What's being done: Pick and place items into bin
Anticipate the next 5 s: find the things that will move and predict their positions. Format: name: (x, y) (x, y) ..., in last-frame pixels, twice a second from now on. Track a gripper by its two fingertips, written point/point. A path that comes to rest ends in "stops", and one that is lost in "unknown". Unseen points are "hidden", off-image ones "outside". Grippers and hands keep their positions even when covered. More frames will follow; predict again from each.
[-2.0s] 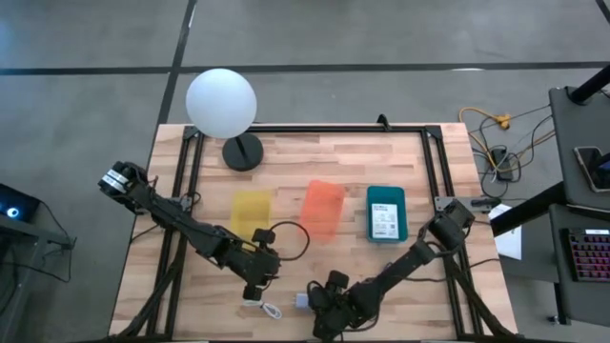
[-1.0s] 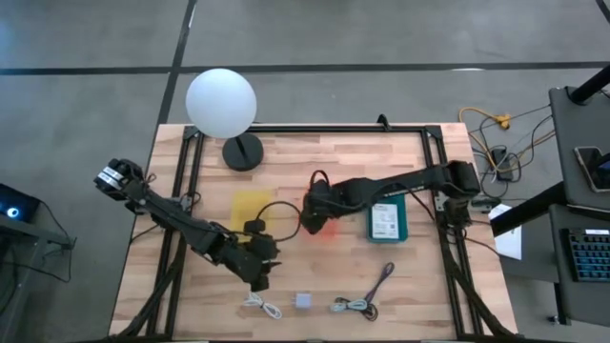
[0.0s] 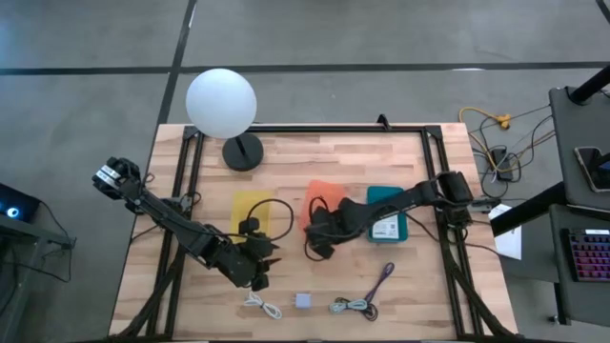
lavender charger cube: (302, 300) (302, 300) (302, 300) (302, 300) hidden hidden hidden (335, 207) stops
white coiled cable: (263, 306) (263, 306) (263, 306) (263, 306) (263, 306) (263, 306) (263, 306) (263, 306) (263, 306) (265, 304) (258, 276)
robot's left gripper: (279, 247)/(281, 257) (279, 246)/(281, 255) (274, 254)/(275, 263) (270, 266)/(271, 275) (267, 270)/(267, 280) (266, 270)/(266, 280) (263, 267)/(263, 277) (238, 306)/(232, 316) (264, 305)/(260, 314) (263, 300)/(260, 306) (253, 282)/(253, 282)
robot's right gripper: (328, 230)/(331, 225) (333, 234)/(337, 229) (313, 295)/(313, 281) (305, 317)/(304, 293) (302, 310)/(305, 292) (314, 249)/(321, 240) (328, 223)/(340, 207) (335, 280)/(336, 257) (336, 288)/(342, 265) (335, 287)/(341, 264) (332, 281)/(341, 259)

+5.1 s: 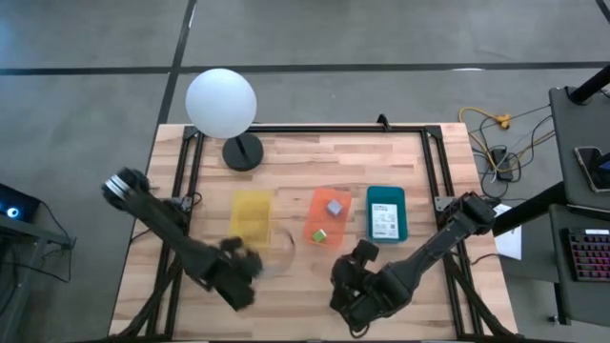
white coiled cable: (257, 272) (244, 215) (258, 224) stops
pale blue coiled cable: hidden (349, 306) (349, 306) (349, 306) (349, 306) (347, 305) (340, 303) (336, 302) stops
robot's left gripper: (252, 274)/(252, 274) (243, 216)/(245, 216) (260, 227)/(265, 237) (305, 266)/(306, 277) (345, 289)/(346, 300) (344, 298)/(344, 309) (335, 293)/(336, 304) (318, 280)/(318, 289) (281, 268)/(283, 272) (252, 266)/(253, 267) (247, 263)/(248, 265)
robot's right gripper: (331, 277)/(341, 257) (330, 261)/(343, 246) (336, 266)/(347, 249) (370, 265)/(384, 253) (388, 230)/(399, 217) (397, 213)/(406, 200) (398, 236)/(407, 224) (406, 296)/(413, 288) (395, 294)/(394, 286) (386, 294)/(384, 289) (384, 293)/(376, 281)

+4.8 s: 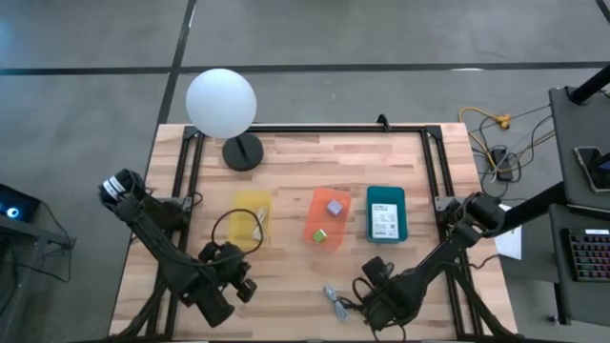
purple coiled cable: (380, 282) (380, 282) hidden (319, 269) (293, 263) (267, 257) (254, 249) (246, 241) (247, 233) (249, 225) (249, 224)
robot's left gripper: (249, 265)/(250, 266) (246, 263)/(247, 264) (243, 260)/(244, 261) (242, 248)/(247, 257) (251, 245)/(251, 261) (256, 249)/(253, 262) (257, 253)/(256, 256) (231, 227)/(231, 227) (231, 221)/(231, 221) (241, 231)/(243, 240) (256, 274)/(254, 288)
robot's right gripper: (387, 296)/(379, 284) (382, 286)/(377, 278) (380, 282)/(379, 282) (318, 270)/(318, 269) (284, 266)/(284, 265) (275, 263)/(275, 263) (272, 263)/(272, 263) (287, 234)/(289, 225) (291, 219)/(296, 206) (318, 248)/(320, 234) (357, 303)/(355, 289)

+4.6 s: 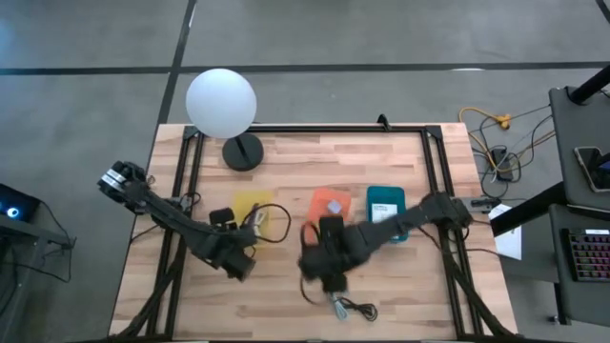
black coiled cable: (357, 309) hidden hidden hidden hidden hidden hidden hidden (288, 252) (266, 243) (260, 238)
robot's left gripper: (238, 235)/(241, 246) (259, 280)/(256, 295) (255, 290)/(251, 305) (255, 289)/(251, 304) (255, 288)/(251, 303) (256, 287)/(253, 302) (258, 282)/(255, 298) (253, 249)/(255, 264) (251, 237)/(253, 246) (259, 236)/(261, 243) (266, 233)/(266, 235)
robot's right gripper: (324, 261)/(324, 246) (360, 313)/(358, 298) (356, 316)/(357, 302) (348, 306)/(351, 293) (357, 308)/(359, 295) (364, 312)/(365, 299) (371, 313)/(371, 303) (339, 287)/(340, 286) (288, 249)/(289, 248) (274, 246)/(274, 245) (272, 246)/(272, 243)

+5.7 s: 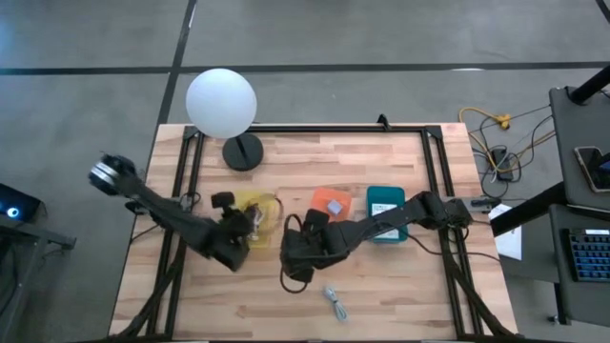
pale blue coiled cable: (335, 303) (335, 303) hidden hidden hidden (326, 295) (281, 252) (251, 220) stops
robot's left gripper: (248, 213)/(249, 213) (254, 232)/(256, 239) (249, 252)/(250, 261) (249, 274)/(248, 283) (251, 276)/(250, 286) (251, 275)/(250, 285) (235, 243)/(238, 251) (234, 224)/(238, 230) (249, 224)/(250, 229) (257, 228)/(258, 235) (254, 221)/(254, 222)
robot's right gripper: (296, 251)/(301, 235) (319, 271)/(321, 254) (335, 316)/(337, 298) (336, 315)/(343, 302) (329, 305)/(338, 292) (330, 297)/(333, 293) (274, 240)/(274, 240) (248, 218)/(248, 218) (245, 219)/(245, 218) (243, 215)/(243, 215) (249, 216)/(252, 214)

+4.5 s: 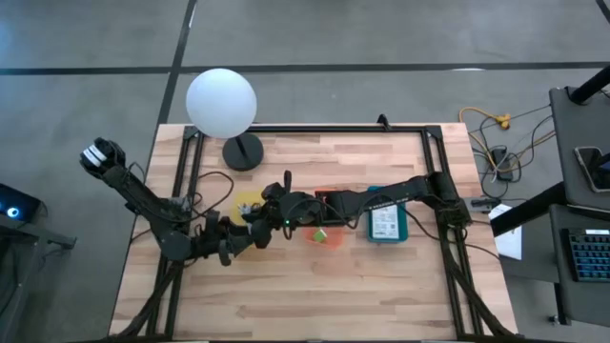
pale blue coiled cable: (248, 221) (250, 221) (253, 221) (256, 223) (259, 225) (265, 227) stops
robot's left gripper: (257, 228)/(258, 235) (254, 221)/(254, 222) (247, 221)/(249, 221) (244, 233)/(250, 234) (252, 237)/(258, 240) (254, 226)/(258, 231) (239, 227)/(235, 233) (262, 205)/(255, 215) (243, 193)/(236, 204) (217, 189)/(211, 201) (238, 203)/(234, 213)
robot's right gripper: (243, 215)/(243, 215) (249, 216)/(252, 214) (266, 213)/(275, 204) (276, 229)/(285, 218) (277, 228)/(285, 220) (282, 232)/(289, 223) (311, 264)/(313, 255) (334, 215)/(336, 210) (379, 197)/(379, 192) (393, 201)/(392, 196) (394, 196)/(394, 192)

